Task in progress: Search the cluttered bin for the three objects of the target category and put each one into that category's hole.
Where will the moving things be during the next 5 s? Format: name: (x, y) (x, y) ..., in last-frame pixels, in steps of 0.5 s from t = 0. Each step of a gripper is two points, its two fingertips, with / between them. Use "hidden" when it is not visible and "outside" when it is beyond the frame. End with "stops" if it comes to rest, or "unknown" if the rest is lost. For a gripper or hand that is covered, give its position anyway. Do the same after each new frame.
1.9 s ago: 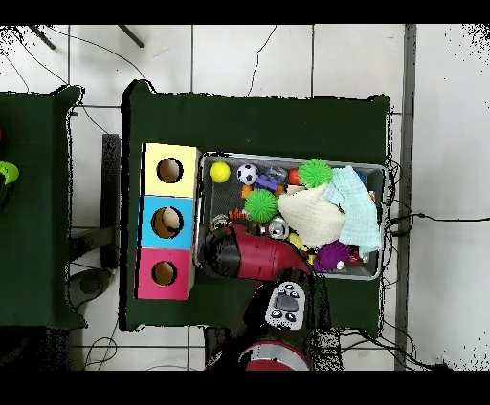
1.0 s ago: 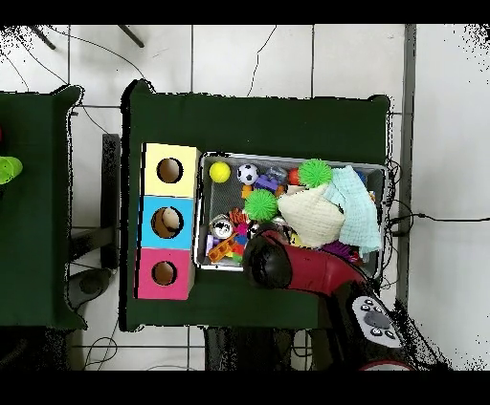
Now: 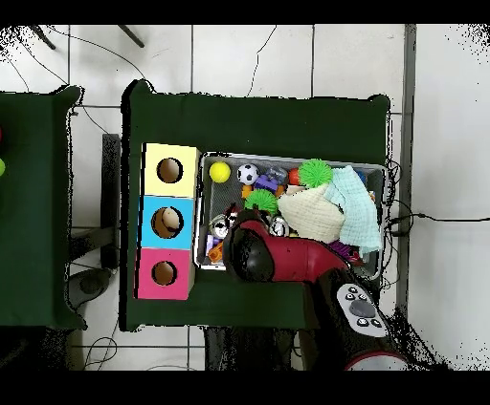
gripper: (240, 204)/(255, 204) (232, 203)/(247, 203) (243, 202)/(259, 203) (265, 196)/(281, 197) (252, 183)/(268, 183) (227, 181)/(242, 180) (225, 199)/(239, 196) (245, 204)/(259, 202) (261, 210)/(276, 208) (259, 220)/(273, 218) (257, 219)/(270, 218)

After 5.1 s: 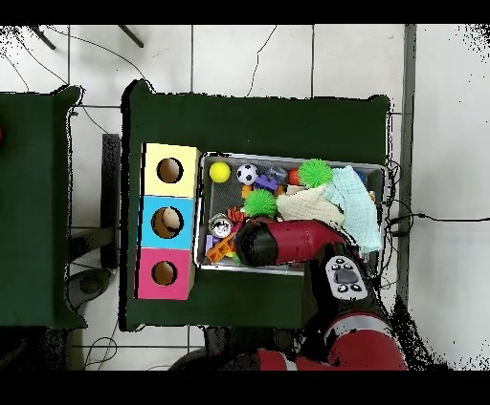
green spiky ball with eyes: (260, 205) (260, 204) (256, 207) (254, 217) (259, 219) (279, 226) (298, 228) (263, 210) (254, 207) stops
gripper: (257, 218)/(271, 217) (266, 215)/(266, 215) (258, 221)/(258, 221) (256, 230)/(256, 230) (260, 231)/(260, 231) (280, 235)/(280, 235) (305, 239)/(308, 239) (302, 240)/(318, 240) (292, 239)/(308, 239) (268, 215)/(284, 215) (245, 196)/(260, 195)

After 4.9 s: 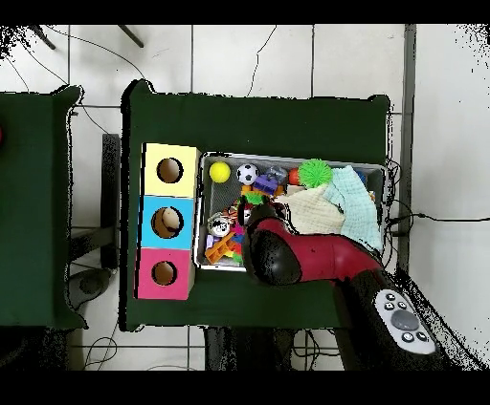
green spiky ball with eyes: (254, 208) (254, 208) (255, 206) (259, 204) (261, 202) (263, 202) (260, 205) (253, 208) (247, 209) stops
orange striped toy tiger: (235, 215) (235, 215) (236, 213) (240, 210) (243, 209) (249, 209) (246, 221) (237, 232) (234, 234) (237, 231) (240, 232)
gripper: (250, 196)/(266, 195) (227, 209)/(242, 207) (234, 218)/(248, 216) (245, 218)/(259, 216) (250, 214)/(260, 213) (258, 212)/(258, 212) (255, 219)/(255, 219) (240, 248)/(240, 248) (240, 243)/(240, 243) (245, 238)/(245, 238) (249, 237)/(249, 237)

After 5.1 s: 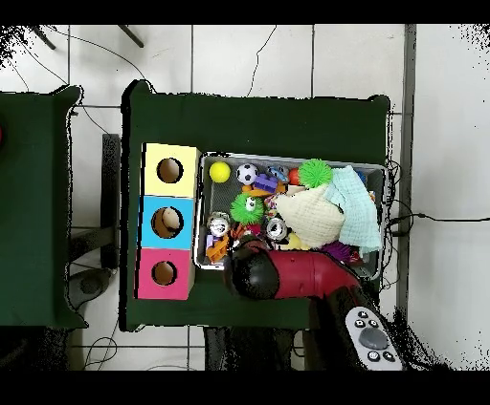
orange striped toy tiger: (240, 232) hidden (297, 271) (339, 265) (345, 239) (334, 221) (323, 231) (332, 235) stops
gripper: (254, 240)/(254, 240) (276, 269)/(276, 269) (322, 283)/(322, 283) (359, 277)/(359, 277) (359, 236)/(359, 236) (344, 229)/(344, 229) (325, 239)/(342, 240) (320, 239)/(337, 239) (298, 231)/(315, 231) (234, 217)/(249, 214) (224, 197)/(238, 194)

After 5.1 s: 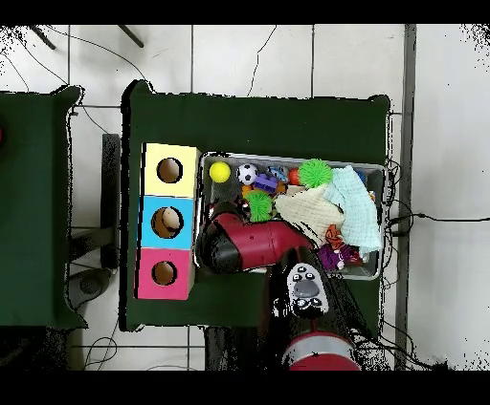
gripper: (223, 197)/(238, 194) (236, 190)/(250, 188) (256, 194)/(271, 192) (267, 208)/(281, 207) (270, 206)/(284, 206) (279, 200)/(279, 200) (277, 202)/(277, 202) (267, 241)/(267, 241) (272, 276)/(272, 276) (292, 253)/(292, 253) (269, 208)/(269, 208)

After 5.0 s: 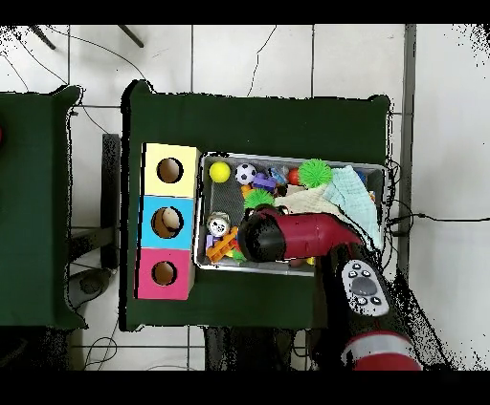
green spiky ball with eyes: (259, 204) (252, 205) (252, 205) (254, 204) (263, 200) (270, 196) (276, 196) hidden hidden (339, 210) (341, 205)
gripper: (268, 207)/(268, 207) (245, 209)/(251, 208) (236, 212)/(249, 209) (239, 212)/(253, 209) (257, 201)/(270, 199) (272, 193)/(272, 193) (283, 200)/(283, 200) (301, 228)/(301, 228) (324, 229)/(324, 229) (345, 213)/(345, 213) (331, 211)/(348, 214)

